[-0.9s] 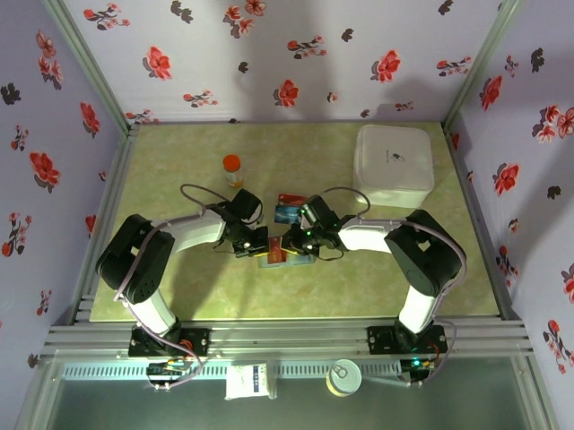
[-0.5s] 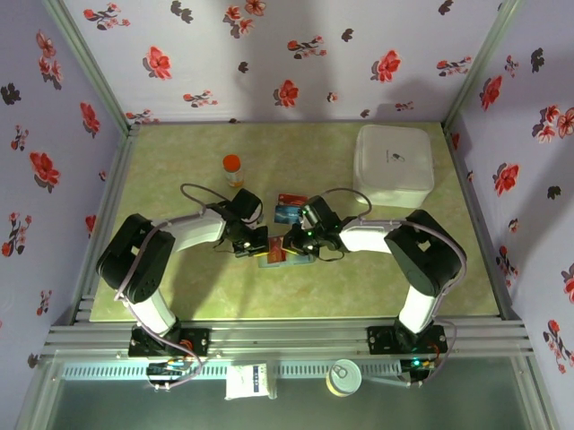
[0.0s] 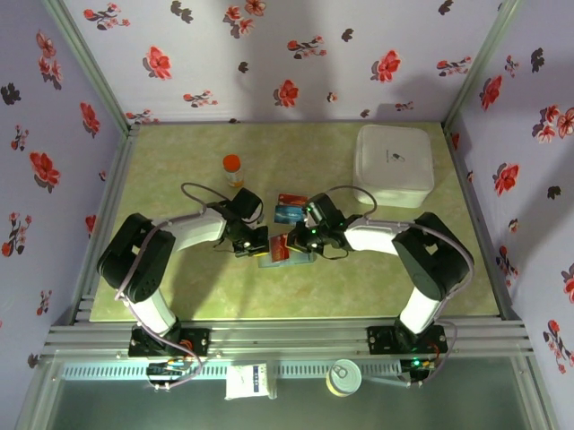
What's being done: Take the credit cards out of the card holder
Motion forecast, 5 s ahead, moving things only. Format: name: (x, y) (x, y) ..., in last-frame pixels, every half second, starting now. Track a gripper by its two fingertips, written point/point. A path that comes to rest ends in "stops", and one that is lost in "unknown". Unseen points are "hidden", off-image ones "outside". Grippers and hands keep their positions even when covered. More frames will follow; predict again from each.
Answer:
red credit card: (280, 247) (289, 248) (288, 249) (288, 249) (289, 249) (290, 248) (291, 238) (294, 220) (297, 201) stops
robot's left gripper: (266, 252)/(266, 252) (265, 252)/(265, 252) (265, 252)/(265, 252) (266, 251)/(266, 251) (270, 250)/(270, 250) (269, 249)/(269, 249) (265, 247)/(265, 247) (259, 247)/(259, 247) (252, 245)/(252, 245) (245, 245)/(245, 245) (241, 246)/(241, 246)
robot's right gripper: (288, 244)/(289, 245) (298, 244)/(299, 244) (294, 243)/(295, 243) (292, 245)/(293, 245) (291, 245)/(294, 245) (292, 245)/(293, 245) (293, 234)/(295, 234) (294, 219)/(294, 218) (298, 198)/(298, 198) (294, 191)/(294, 191) (294, 197)/(295, 192)

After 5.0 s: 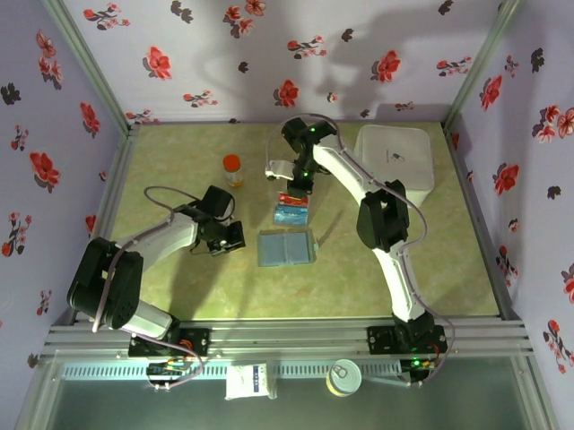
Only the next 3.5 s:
robot's left gripper: (242, 246)/(242, 246) (231, 240)/(231, 240) (194, 229)/(212, 222) (166, 225)/(196, 215) (146, 213)/(177, 203) (146, 210)/(177, 202) (155, 202)/(186, 198) (156, 198)/(187, 195)
robot's right gripper: (294, 197)/(294, 193) (303, 190)/(305, 185) (325, 194)/(332, 186) (349, 211)/(368, 202) (368, 206)/(398, 203) (380, 195)/(412, 197) (385, 197)/(415, 202) (386, 196)/(416, 202)

